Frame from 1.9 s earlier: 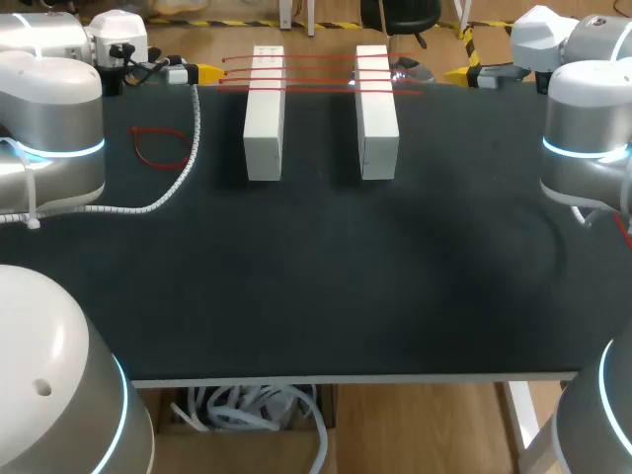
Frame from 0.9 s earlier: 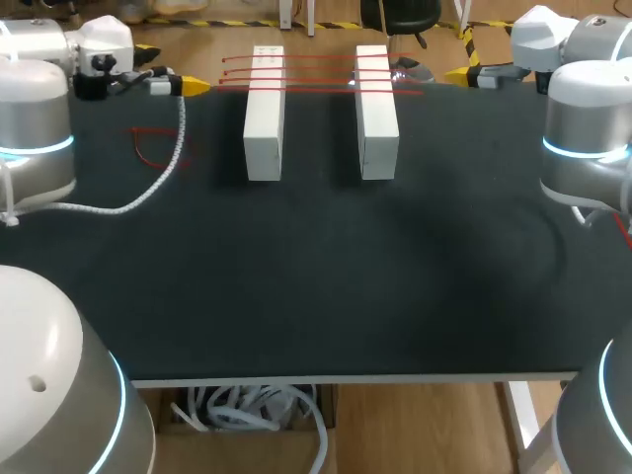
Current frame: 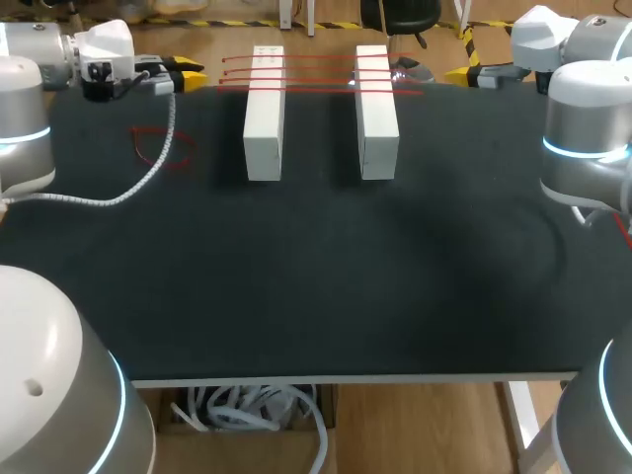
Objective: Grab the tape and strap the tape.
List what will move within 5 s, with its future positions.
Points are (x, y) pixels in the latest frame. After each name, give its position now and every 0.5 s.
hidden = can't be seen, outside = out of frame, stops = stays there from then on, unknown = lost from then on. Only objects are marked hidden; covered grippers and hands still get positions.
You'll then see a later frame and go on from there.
robot's left gripper: (197, 72) (209, 73) (212, 77) (217, 79) (220, 76) (220, 74) (220, 81) (221, 86) (222, 87) (221, 89) (218, 82)

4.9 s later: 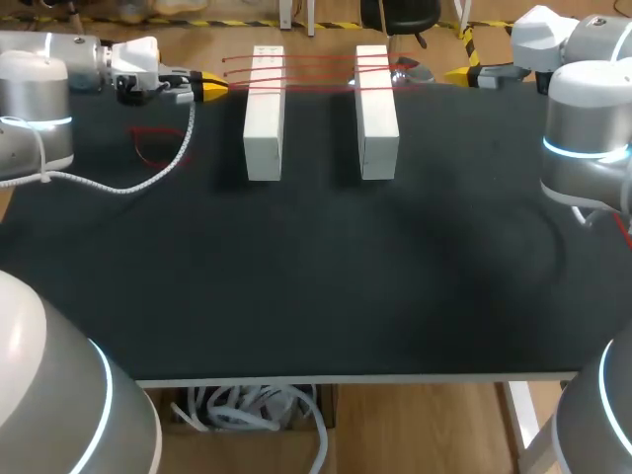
red zip tie: (320, 88) (317, 75) (315, 63) (323, 56) (335, 42) (351, 29) (356, 27) stops
robot's left gripper: (220, 85) (214, 68) (208, 44) (218, 37) (229, 33) (245, 30) stops
robot's right gripper: (478, 52) (478, 52) (478, 52) (478, 52) (478, 52) (478, 52) (478, 52) (478, 52) (478, 52) (478, 52) (491, 50)

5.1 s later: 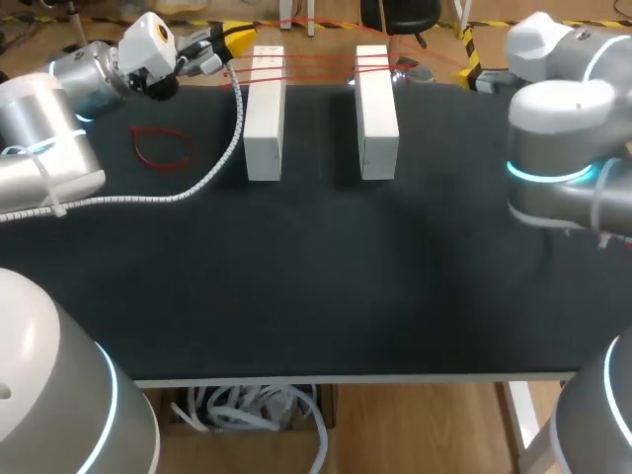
red zip tie: (359, 26) (359, 27) (359, 27) (359, 27) (359, 27) (360, 26) (358, 19) (350, 37) (356, 31) stops
robot's right gripper: (490, 53) (493, 54) (480, 59) (480, 58) (481, 58) (480, 52) (469, 51) (468, 50) (464, 42) (467, 41) (467, 31)

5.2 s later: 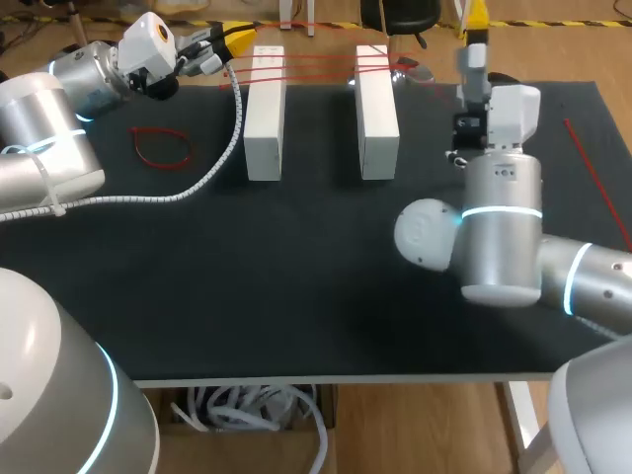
robot's right gripper: (478, 28) (486, 53) (469, 70) (478, 62) (468, 65) (461, 59) (450, 72) (458, 58) (461, 57) (457, 52) (455, 61)

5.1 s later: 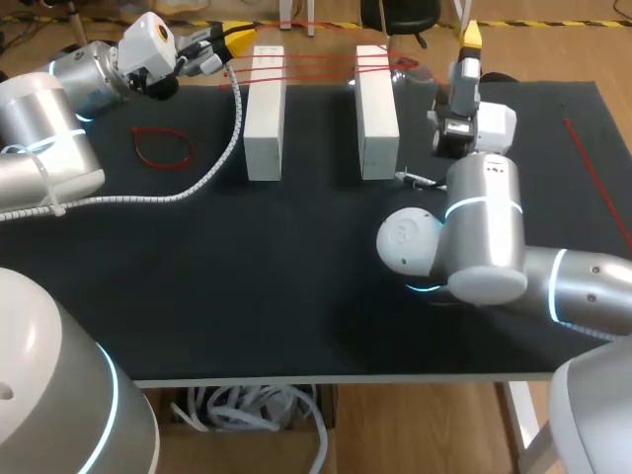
red zip tie: (355, 33) (362, 29) (362, 30) (364, 32) (366, 38) (368, 46) (370, 52) (370, 55) (368, 60) (365, 65) (363, 69)
robot's left gripper: (246, 30) (246, 30) (246, 30) (246, 30) (246, 30) (246, 30) (246, 30) (246, 30) (247, 32) (245, 25) (254, 14)
robot's right gripper: (455, 62) (456, 62) (458, 60) (455, 60) (462, 58) (466, 55) (475, 44) (470, 45) (466, 44) (465, 49) (461, 52)

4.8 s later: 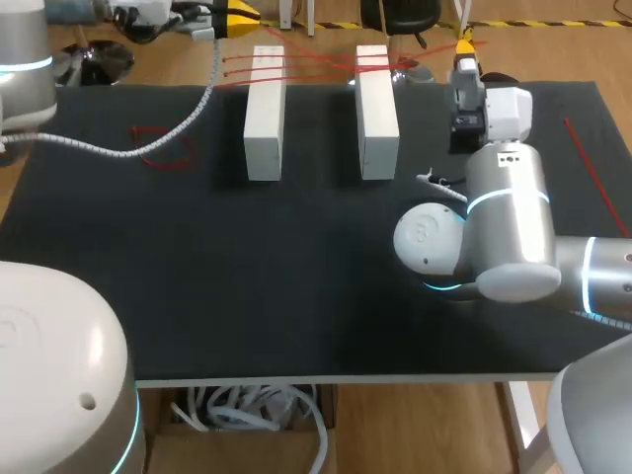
red zip tie: (363, 68) (362, 70) (361, 71) (359, 72) (355, 74) (350, 81) (348, 84) (346, 87) (352, 86) (358, 85) (361, 84)
robot's left gripper: (251, 17) (256, 10) (258, 12) (261, 8) (263, 15) outside (294, 4) (303, 6) (312, 8) stops
robot's right gripper: (462, 51) (461, 55) (462, 58) (458, 58) (453, 56) (451, 62) (447, 64) (449, 64) (451, 59) (456, 56) (462, 46)

